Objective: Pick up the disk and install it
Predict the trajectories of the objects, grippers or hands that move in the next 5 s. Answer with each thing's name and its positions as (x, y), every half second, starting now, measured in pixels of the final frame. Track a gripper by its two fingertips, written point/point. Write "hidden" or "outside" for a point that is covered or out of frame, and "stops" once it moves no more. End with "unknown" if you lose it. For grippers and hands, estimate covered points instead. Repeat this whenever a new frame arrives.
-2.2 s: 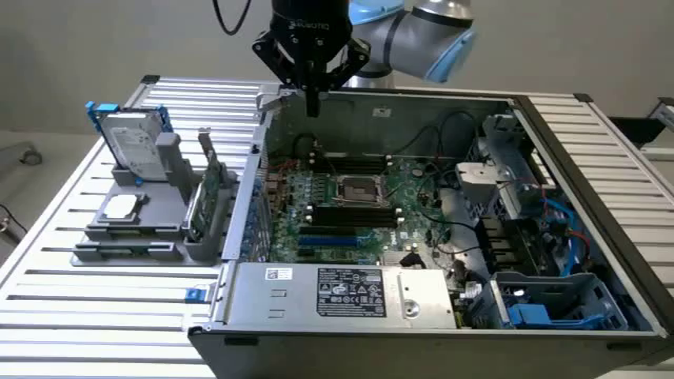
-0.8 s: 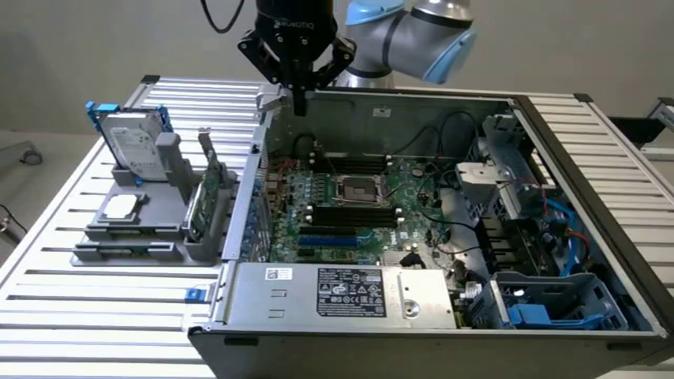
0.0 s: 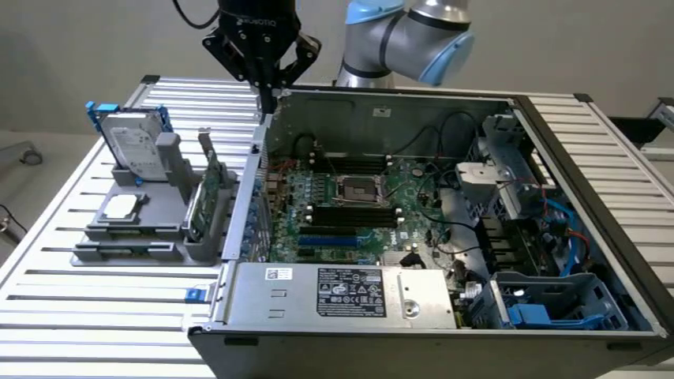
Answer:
gripper: (269, 110)/(269, 110) (251, 109)/(251, 109) (234, 108)/(234, 108) (217, 107)/(217, 107) (201, 107)/(200, 107) (184, 106)/(184, 106) (168, 103)/(167, 103) (154, 99)/(154, 98) (145, 95)/(144, 95) (138, 92)/(137, 92) (131, 89)/(131, 89)

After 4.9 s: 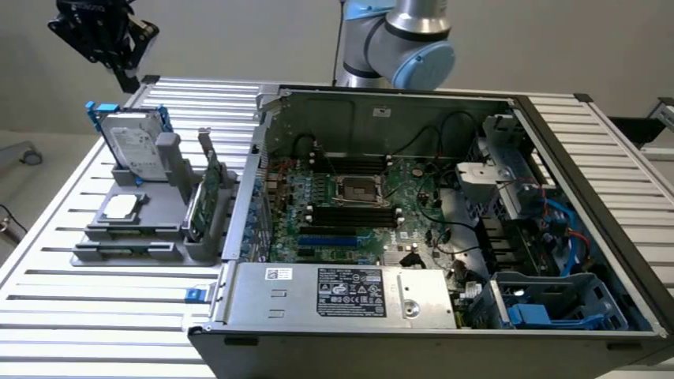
gripper: (132, 90)/(132, 90) (126, 87)/(125, 87) (120, 85)/(119, 85) (115, 83)/(115, 83) (111, 81)/(111, 81) (108, 80)/(107, 80) stops

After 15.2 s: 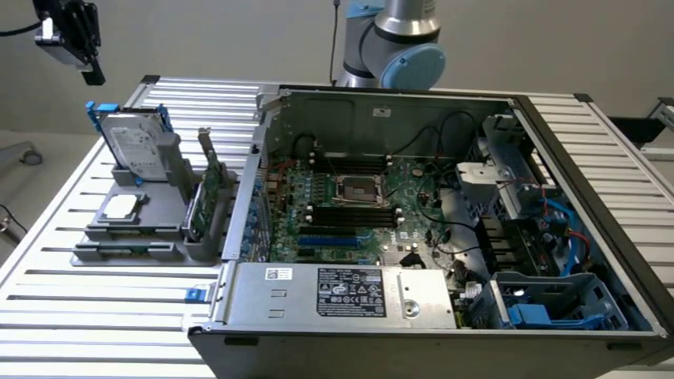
gripper: (97, 83)/(97, 84) (100, 81)/(97, 87) (102, 80)/(96, 91) (103, 83)/(97, 95) (105, 86)/(98, 100) (108, 91)/(101, 105) (110, 96)/(103, 111) (112, 101)/(105, 116) (113, 106)/(107, 121) (115, 111)/(108, 126) (116, 114)/(109, 129)

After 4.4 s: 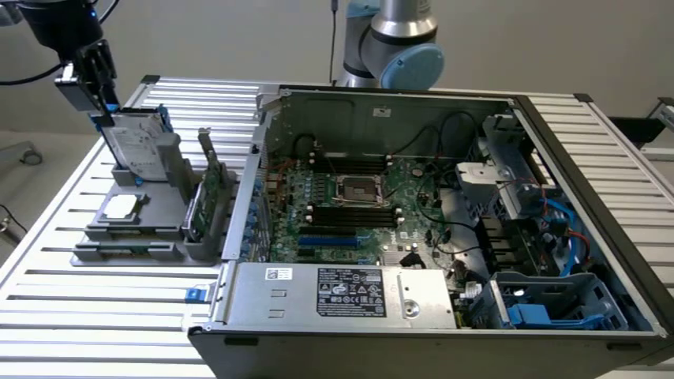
gripper: (114, 110)/(108, 125) (116, 114)/(109, 128) (117, 115)/(109, 129) (117, 115)/(109, 130) (118, 117)/(110, 131) (119, 120)/(112, 135) (120, 123)/(113, 138) stops

